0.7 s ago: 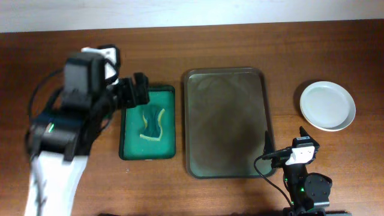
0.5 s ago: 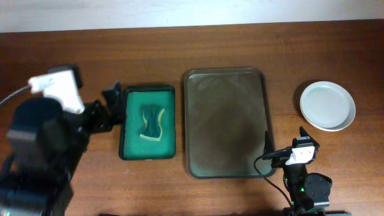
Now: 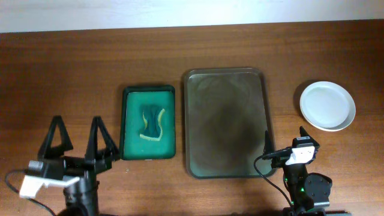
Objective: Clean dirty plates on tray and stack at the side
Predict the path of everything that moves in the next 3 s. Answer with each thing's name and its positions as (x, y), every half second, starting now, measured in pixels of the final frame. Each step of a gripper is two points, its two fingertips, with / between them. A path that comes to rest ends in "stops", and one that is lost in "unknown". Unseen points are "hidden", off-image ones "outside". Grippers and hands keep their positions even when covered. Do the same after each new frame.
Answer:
robot's left gripper: (59, 115)/(96, 115) (80, 128)/(113, 129) (103, 136)/(135, 137) stops

